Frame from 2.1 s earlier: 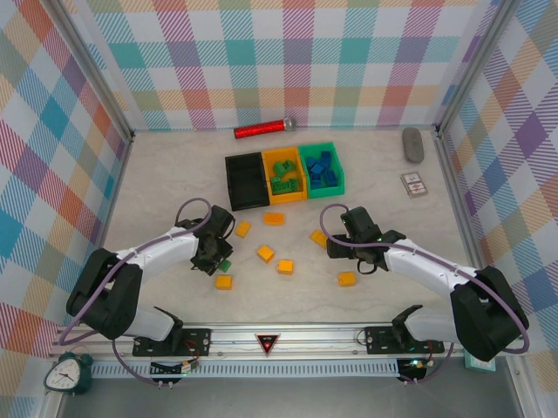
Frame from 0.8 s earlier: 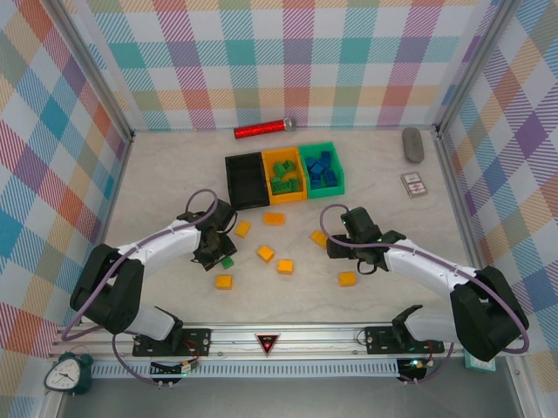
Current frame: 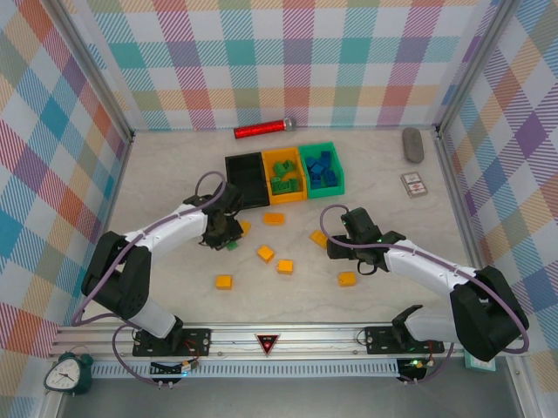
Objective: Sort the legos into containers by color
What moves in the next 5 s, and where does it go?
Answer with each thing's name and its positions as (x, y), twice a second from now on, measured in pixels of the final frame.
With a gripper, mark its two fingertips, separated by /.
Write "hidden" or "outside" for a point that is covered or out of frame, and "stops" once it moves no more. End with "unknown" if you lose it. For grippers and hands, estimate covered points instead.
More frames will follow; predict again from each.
green lego brick: (228, 241) (255, 192) (287, 174) (284, 173) (282, 172) (282, 172) (282, 172) (282, 172) (282, 172) hidden hidden
long yellow lego brick: (320, 239) (320, 239) (320, 239) (320, 239) (320, 239) (320, 239) (320, 239) hidden hidden (264, 172) hidden
robot's left gripper: (226, 243)/(233, 239) (253, 192)/(260, 189) (279, 170)/(291, 163) (263, 187)/(279, 179) (233, 225)/(252, 219) (221, 239)/(240, 234) (229, 232)/(249, 228) (237, 227)/(251, 225) (237, 226)/(251, 225) (221, 225)/(243, 222) (229, 230)/(248, 229)
robot's right gripper: (332, 247)/(355, 245) (332, 246)/(355, 244) (332, 246)/(355, 244) (331, 248)/(353, 246) (316, 239)/(338, 235) (310, 237)/(329, 233) (311, 243)/(326, 240) (312, 237)/(321, 235) (296, 203)/(305, 201) (253, 176)/(263, 176) (258, 197)/(275, 195)

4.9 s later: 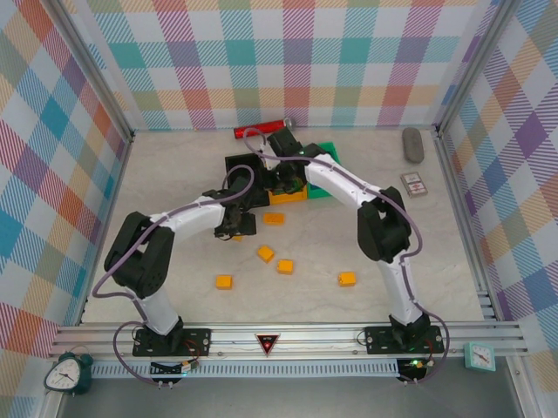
long yellow lego brick: (274, 219) (274, 219) (275, 220) (278, 227) (281, 231) (281, 231) hidden (243, 184) (244, 180) (244, 180) hidden
yellow lego brick: (238, 233) (240, 233) (240, 233) (240, 233) (240, 233) (240, 233) (240, 233) (240, 233) (240, 233) (240, 223) (248, 185)
robot's left gripper: (226, 230)/(247, 229) (233, 228)/(244, 227) (229, 190)/(243, 188) (214, 214)/(232, 210) (215, 229)/(233, 224) (214, 230)/(232, 226) (214, 231)/(232, 226) (219, 231)/(237, 226) (230, 232)/(246, 228) (236, 226)/(243, 225) (243, 175)/(253, 173)
robot's right gripper: (251, 190)/(267, 188) (273, 217)/(292, 213) (262, 222)/(284, 216) (267, 220)/(277, 217) (258, 203)/(275, 198) (274, 239)/(290, 233) (274, 233)/(281, 229) (241, 188)/(259, 182) (266, 209)/(286, 202) (283, 246)/(302, 238) (269, 261)/(287, 252)

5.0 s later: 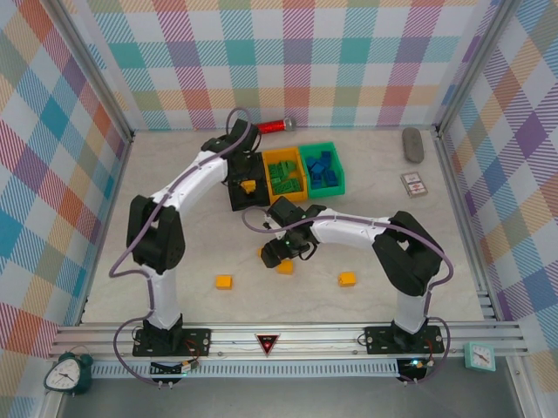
yellow lego brick: (248, 185) (258, 192) stops
yellow lego brick: (265, 253) hidden hidden hidden (237, 180) (236, 181) hidden hidden hidden hidden (239, 185)
yellow lego brick: (224, 282) (224, 282) (224, 282) (224, 282) (224, 282) (224, 282) hidden hidden hidden (255, 178) (255, 178)
yellow lego brick: (285, 266) (285, 266) (285, 266) (285, 266) (285, 266) (285, 266) (285, 266) (285, 266) (285, 266) (283, 264) (275, 252)
robot's left gripper: (243, 175)/(253, 173) (225, 195)/(246, 192) (206, 236)/(227, 230) (209, 273)/(231, 265) (212, 284)/(234, 278) (217, 286)/(232, 283) (232, 262)/(245, 260) (239, 197)/(251, 194) (236, 185)/(256, 178) (217, 200)/(238, 193) (208, 236)/(230, 229)
robot's right gripper: (269, 261)/(287, 252) (261, 258)/(280, 248) (260, 250)/(268, 245) (242, 184)/(256, 179) (254, 202)/(272, 197) (282, 228)/(301, 221) (299, 245)/(320, 239) (303, 265)/(323, 260) (289, 272)/(311, 266) (274, 267)/(295, 260) (269, 256)/(280, 252)

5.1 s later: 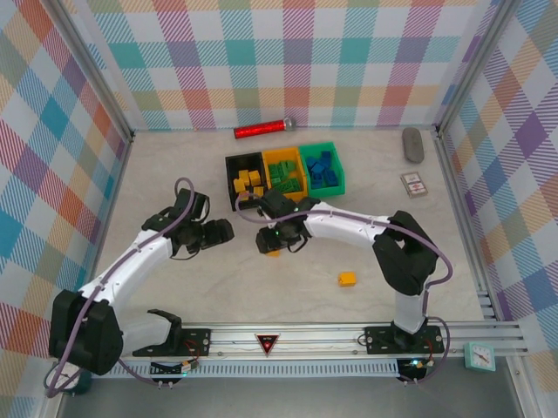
yellow lego brick: (273, 250) (247, 187) stops
yellow lego brick: (347, 279) (347, 279) (347, 279) (347, 279) (347, 279) (334, 265) (300, 232) (266, 199) (247, 181) stops
robot's left gripper: (206, 242)/(228, 234) (207, 259)/(227, 251) (211, 260)/(231, 252) (226, 258)/(246, 251) (239, 258)/(260, 254) (246, 261)/(267, 258) (242, 260)/(263, 255) (237, 264)/(257, 257) (223, 259)/(245, 251) (190, 244)/(220, 231) (157, 228)/(186, 211)
robot's right gripper: (264, 246)/(276, 242) (238, 180)/(257, 176) (259, 213)/(280, 206) (312, 256)/(336, 251) (327, 272)/(352, 269) (338, 280)/(350, 279) (299, 238)/(311, 236) (246, 173)/(258, 171) (244, 182)/(263, 178) (301, 198)/(325, 189) (360, 204)/(393, 202)

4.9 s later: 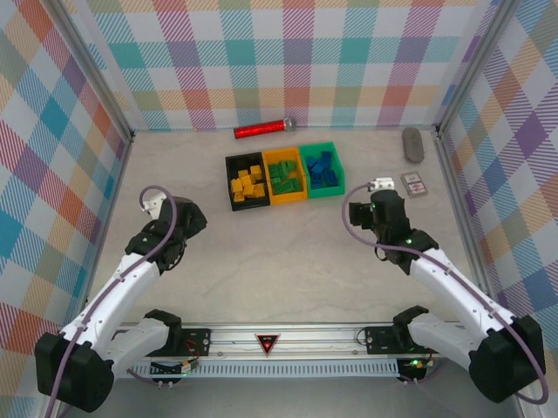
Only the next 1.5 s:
robot's left gripper: (162, 231)/(191, 214) (150, 224)/(180, 209) (158, 216)/(188, 206) (173, 211)/(202, 206)
robot's right gripper: (356, 204)/(386, 202) (380, 207)/(411, 211) (368, 202)/(398, 202) (367, 200)/(396, 199)

